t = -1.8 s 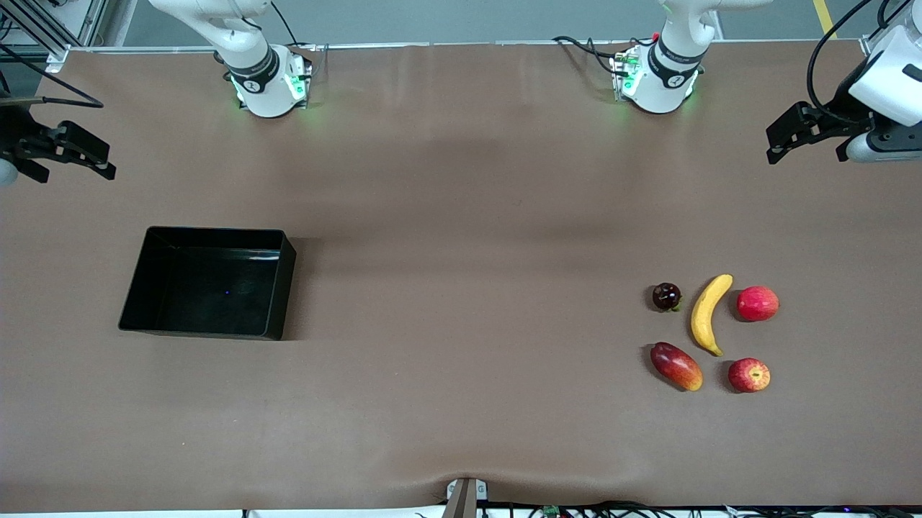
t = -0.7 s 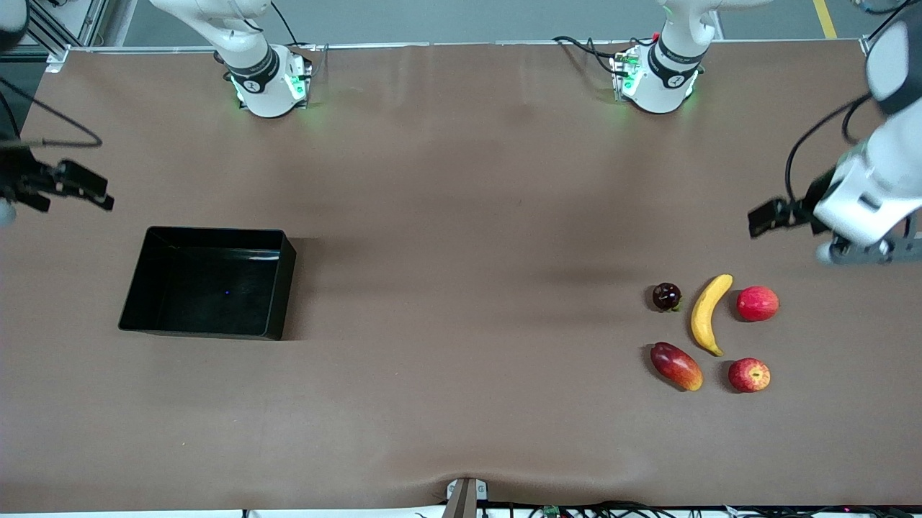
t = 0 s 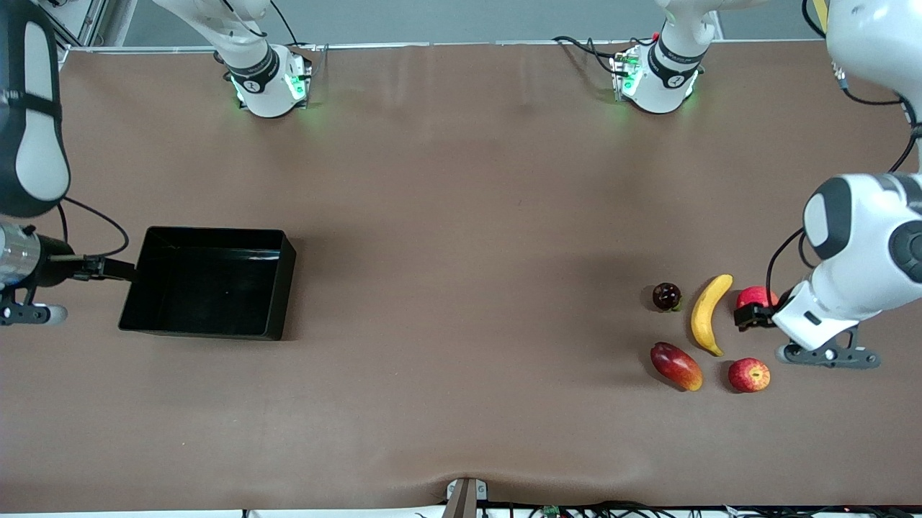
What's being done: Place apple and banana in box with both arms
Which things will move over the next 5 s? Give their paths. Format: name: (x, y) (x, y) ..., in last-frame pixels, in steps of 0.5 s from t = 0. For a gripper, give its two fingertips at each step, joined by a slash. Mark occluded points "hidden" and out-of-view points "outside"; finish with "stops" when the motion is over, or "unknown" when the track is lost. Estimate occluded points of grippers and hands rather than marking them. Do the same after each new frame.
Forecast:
black box: (209, 282) (209, 282) (209, 282) (209, 282) (216, 271) (239, 262) (314, 259) (398, 260) (476, 271) (508, 275) (510, 275)
red-yellow apple: (749, 376) (749, 376) (749, 376) (749, 376) (758, 383) (760, 374) (751, 343) (741, 312) (731, 290) (675, 270) (598, 259)
robot's left gripper: (742, 327)/(793, 331) (755, 355)/(802, 370) (734, 366)/(778, 380) (730, 369)/(771, 383) (743, 379)/(776, 391) (747, 372)/(783, 384) (740, 339)/(778, 350) (727, 309)/(764, 317) (717, 284)/(755, 291) (663, 267)/(699, 270) (584, 255)/(617, 256)
robot's right gripper: (88, 275)/(135, 276) (97, 289)/(138, 288) (112, 290)/(148, 289) (135, 286)/(153, 285) (149, 277)/(151, 277) (160, 272)/(162, 272) (228, 273)/(230, 273) (322, 270)/(324, 270) (405, 268)/(408, 268) (438, 268)/(441, 268) (416, 273)/(445, 273)

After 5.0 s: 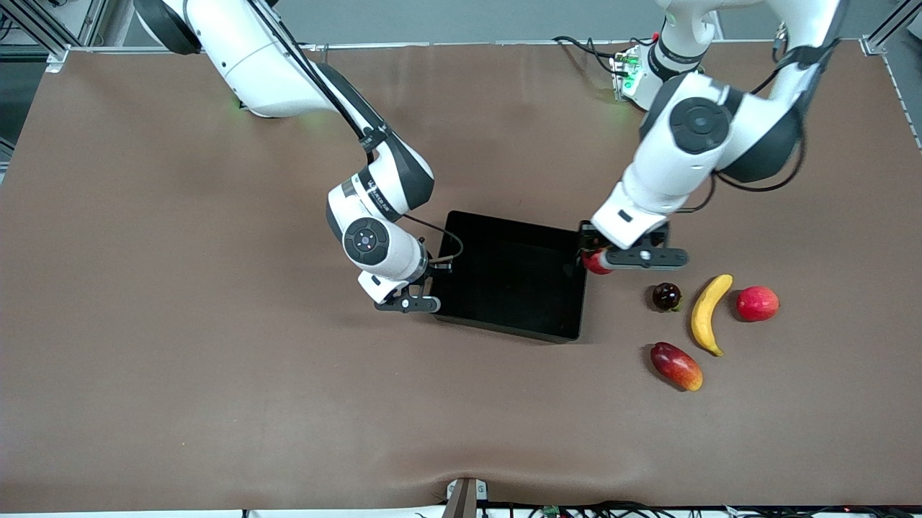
red-yellow apple: (601, 259) (559, 260) hidden hidden hidden hidden hidden (537, 263) stops
robot's left gripper: (589, 254)/(622, 255) (545, 254)/(574, 259) (532, 262)/(560, 267) (531, 265)/(558, 269) (519, 263)/(557, 266) (549, 273)/(592, 273) (641, 292)/(690, 300) (698, 306)/(742, 324) (700, 308)/(736, 324) (695, 307)/(723, 322) (701, 315)/(716, 322)
robot's right gripper: (418, 273)/(445, 273) (348, 272)/(392, 276) (239, 276)/(282, 290) (118, 245)/(173, 250) (79, 211)/(137, 219) (84, 192)/(141, 194) (47, 192)/(107, 196) (49, 189)/(107, 193) stops

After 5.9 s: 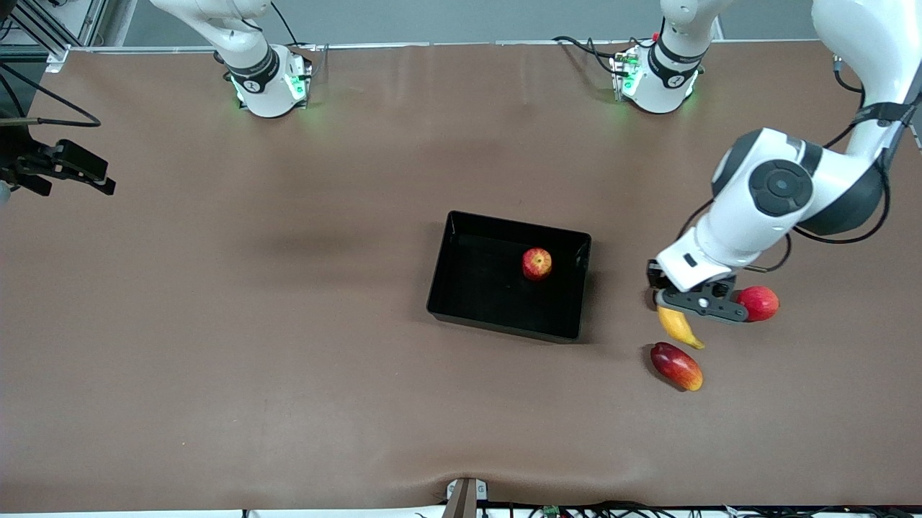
yellow banana: (678, 307) (606, 295) (534, 284) (499, 276) (490, 274) (483, 275) stops
robot's left gripper: (657, 294)/(674, 298) (561, 275)/(579, 278) (499, 271)/(516, 274) (481, 273)/(497, 275) (473, 270)/(488, 273) (467, 271)/(481, 274) (462, 276)/(489, 281) (490, 292)/(533, 294) (571, 280)/(623, 272) (624, 263)/(680, 247) (670, 249)/(729, 234)

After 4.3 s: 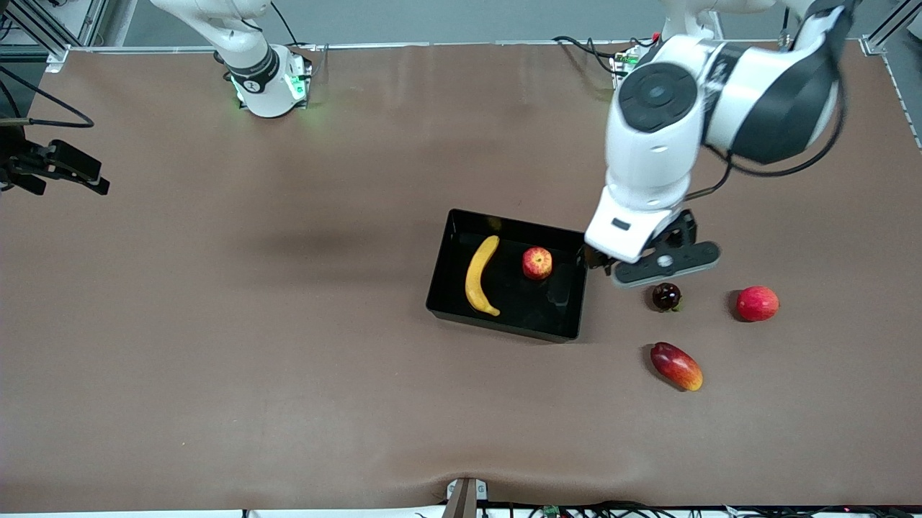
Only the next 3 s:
robot's left gripper: (607, 270)/(663, 257) (655, 257)/(713, 240) (696, 224)/(758, 209) (746, 192)/(809, 182) (764, 169)/(828, 166) (761, 163)/(824, 162) (764, 158)/(828, 158)

